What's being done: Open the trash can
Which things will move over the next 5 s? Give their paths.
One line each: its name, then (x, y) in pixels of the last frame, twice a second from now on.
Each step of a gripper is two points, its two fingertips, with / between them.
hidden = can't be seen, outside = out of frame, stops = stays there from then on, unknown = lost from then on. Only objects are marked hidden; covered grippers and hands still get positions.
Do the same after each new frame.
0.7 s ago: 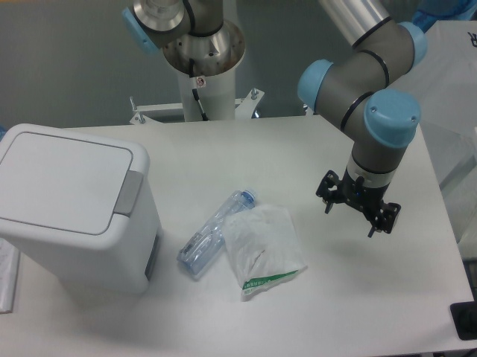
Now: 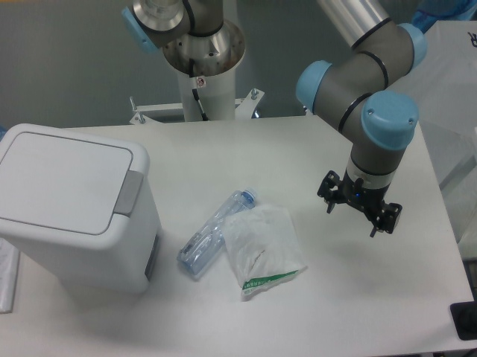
gripper: (372, 232)/(332, 210) (351, 243)/(310, 222) (323, 254)/(279, 237) (278, 261)/(230, 238) (209, 236)/(158, 206) (184, 228)/(135, 197) (181, 229)/(134, 199) (181, 229)/(134, 199) (180, 229)/(134, 199) (180, 230)/(134, 200) (187, 230)/(140, 199)

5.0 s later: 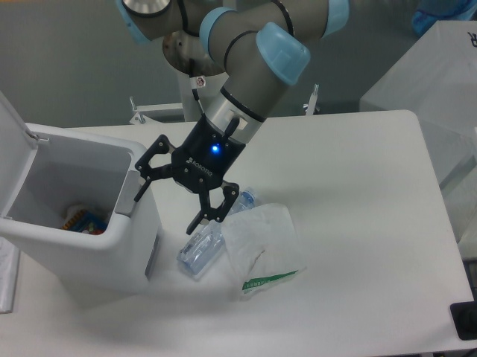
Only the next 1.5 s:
gripper: (187, 230)/(140, 199) (226, 230)/(177, 201) (303, 248)/(255, 227) (361, 251)/(312, 235)

